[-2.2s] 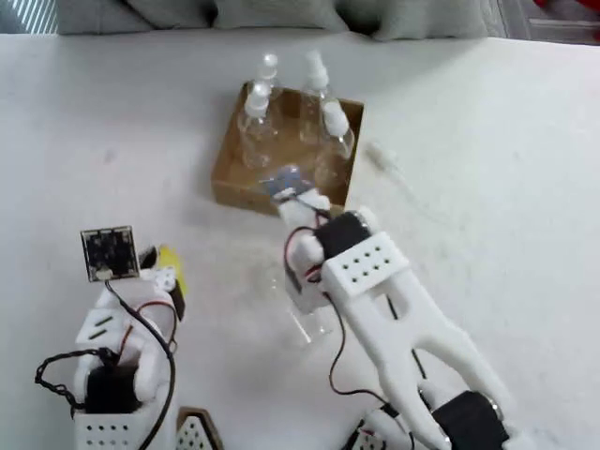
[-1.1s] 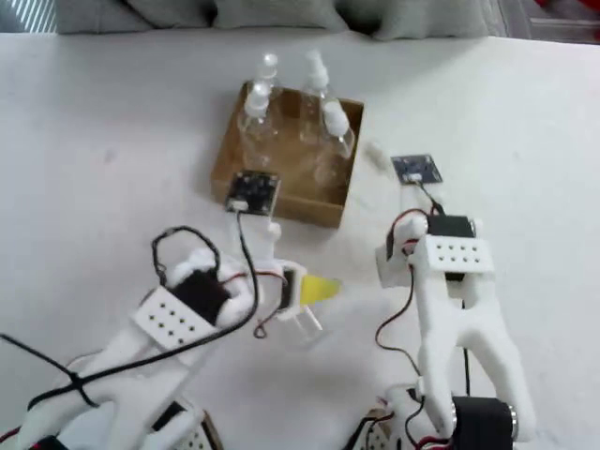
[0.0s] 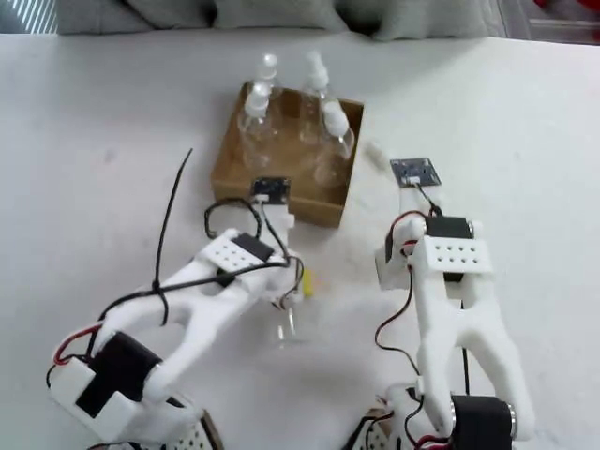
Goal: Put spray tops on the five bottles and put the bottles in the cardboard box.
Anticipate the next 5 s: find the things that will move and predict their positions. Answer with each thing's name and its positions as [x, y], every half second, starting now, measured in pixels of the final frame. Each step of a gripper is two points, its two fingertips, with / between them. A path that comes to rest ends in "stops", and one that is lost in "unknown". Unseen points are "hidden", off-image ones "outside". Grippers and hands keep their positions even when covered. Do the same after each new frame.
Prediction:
clear plastic bottle: [288, 304] [282, 309] [278, 312] [277, 312] [270, 308] [251, 300] [234, 292] stops
left gripper: [265, 294]/[312, 293] [263, 296]/[316, 300] [260, 293]/[322, 297] [260, 289]/[323, 290] [254, 286]/[309, 289] [236, 275]/[288, 282] [220, 263]/[269, 270] stops
right gripper: [396, 262]/[406, 262] [396, 263]/[406, 262] [396, 263]/[406, 262] [396, 264]/[406, 263] [398, 263]/[409, 262] [405, 259]/[415, 258] [411, 225]/[428, 220] [402, 168]/[430, 152] [378, 167]/[404, 145] [374, 167]/[397, 148] [376, 163]/[389, 153]

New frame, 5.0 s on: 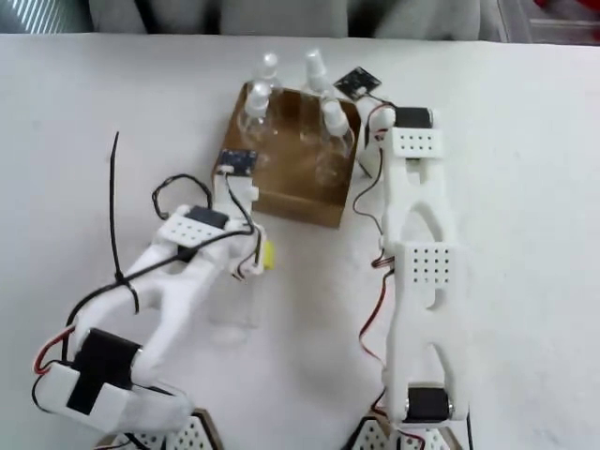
clear plastic bottle: [234, 292] [234, 292] [234, 292] [227, 281] [220, 252] [227, 245] [238, 254] [243, 260] [243, 260] [240, 251] [240, 251]
white spray top with tube: hidden hidden hidden hidden hidden [357, 114] [330, 112] [300, 105] [290, 90] [300, 100] [300, 92]
left gripper: [220, 263]/[271, 270] [220, 263]/[270, 269] [220, 263]/[269, 268] [215, 251]/[267, 258] [204, 228]/[258, 232] [215, 222]/[265, 229] [234, 226]/[279, 241] [243, 228]/[287, 248] [243, 228]/[287, 248] [237, 218]/[281, 240] [237, 218]/[281, 239]
right gripper: [376, 163]/[389, 153] [402, 145]/[415, 137] [431, 141]/[446, 135] [410, 169]/[426, 164] [386, 164]/[405, 160] [358, 140]/[380, 136] [317, 115]/[343, 114] [286, 94]/[314, 97] [276, 67]/[307, 74] [287, 79]/[320, 90] [291, 65]/[323, 76]

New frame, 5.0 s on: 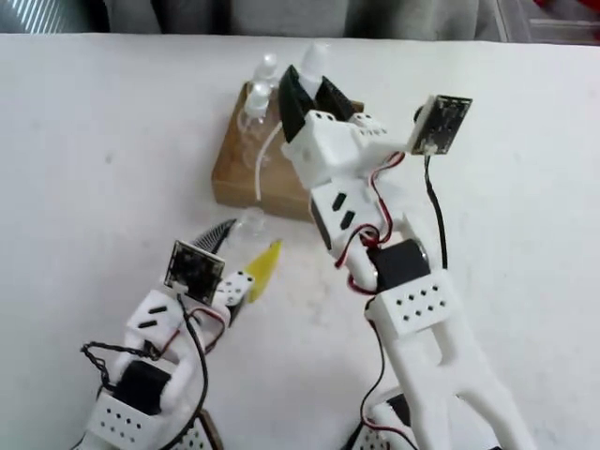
white spray top with tube: [300, 92] [291, 112] [294, 103] [304, 108] [291, 131] [277, 148] [272, 166] [268, 184] [265, 202] [266, 201] [258, 200]
right gripper: [291, 65]/[323, 76] [276, 88]/[313, 98] [279, 82]/[313, 92] [292, 87]/[324, 97] [281, 114]/[310, 123] [264, 133]/[295, 139] [256, 154]/[287, 159] [249, 176]/[282, 179] [243, 197]/[277, 199] [243, 199]/[280, 199] [226, 217]/[272, 201]

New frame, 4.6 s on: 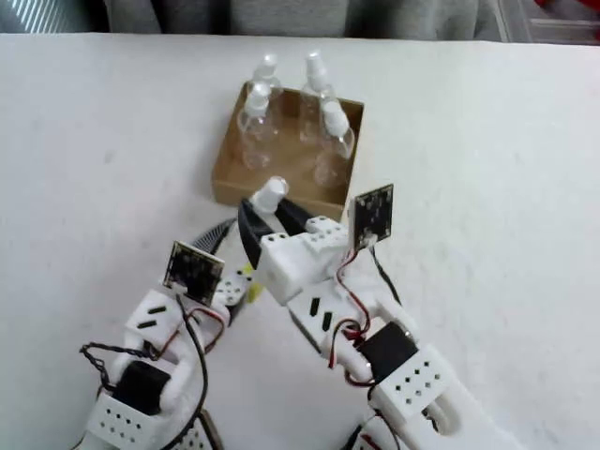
clear plastic bottle: [240, 251] [240, 251] [240, 251] [240, 251] [236, 248] [235, 248] [235, 248] [235, 240] [233, 212] [228, 176] [243, 140]
white spray top with tube: [266, 200] [258, 200] [258, 200] [258, 200] [253, 198] [249, 198] [251, 198] [249, 193] [234, 176] [218, 151] [235, 99]
left gripper: [237, 217]/[279, 239] [236, 218]/[279, 239] [236, 218]/[280, 239] [236, 217]/[280, 238] [232, 217]/[276, 236] [231, 217]/[275, 236] [231, 216]/[276, 236] [229, 207]/[276, 227] [216, 178]/[273, 197] [200, 148]/[268, 167] [217, 101]/[283, 120]
right gripper: [244, 198]/[281, 198] [235, 212]/[280, 197] [270, 194]/[309, 184] [301, 177]/[333, 173] [286, 179]/[293, 179] [269, 183]/[277, 183] [288, 175]/[296, 175] [317, 175]/[324, 175] [371, 198]/[377, 198] [411, 223]/[417, 222] [415, 228]/[423, 227]

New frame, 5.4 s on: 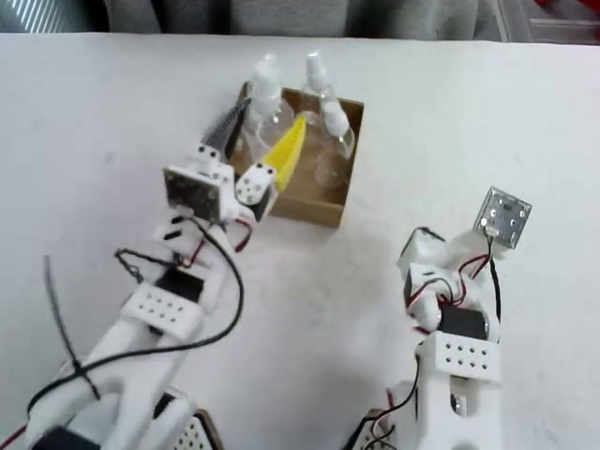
clear plastic bottle: [271, 132] [285, 141] [289, 150] [291, 153] [292, 157] [293, 160] [293, 164] [295, 168] [296, 172] stops
white spray top with tube: [266, 92] [284, 102] [292, 112] [294, 117] [296, 121] [296, 126] [296, 131] [298, 137] [300, 142] stops
left gripper: [251, 97]/[305, 114] [270, 111]/[315, 126] [276, 122]/[319, 136] [278, 127]/[320, 141] [280, 132]/[322, 146] [280, 136]/[322, 150] [280, 140]/[322, 155] [278, 142]/[326, 161] [275, 145]/[329, 168] [270, 144]/[329, 170] [249, 156]/[313, 182]

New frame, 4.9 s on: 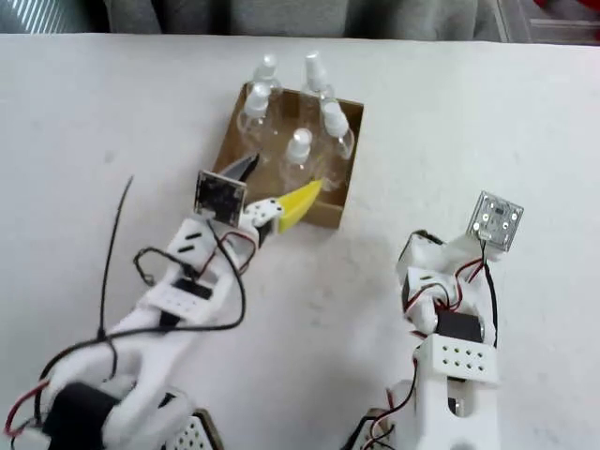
left gripper: [259, 154]/[322, 181] [208, 164]/[279, 185] [163, 198]/[187, 205] [148, 236]/[155, 236] [143, 264]/[150, 264] [140, 274]/[147, 275] stops
right gripper: [413, 232]/[421, 231] [399, 236]/[407, 234] [376, 250]/[383, 248] [352, 288]/[358, 286] [349, 310]/[355, 307] [350, 315]/[356, 313] stops

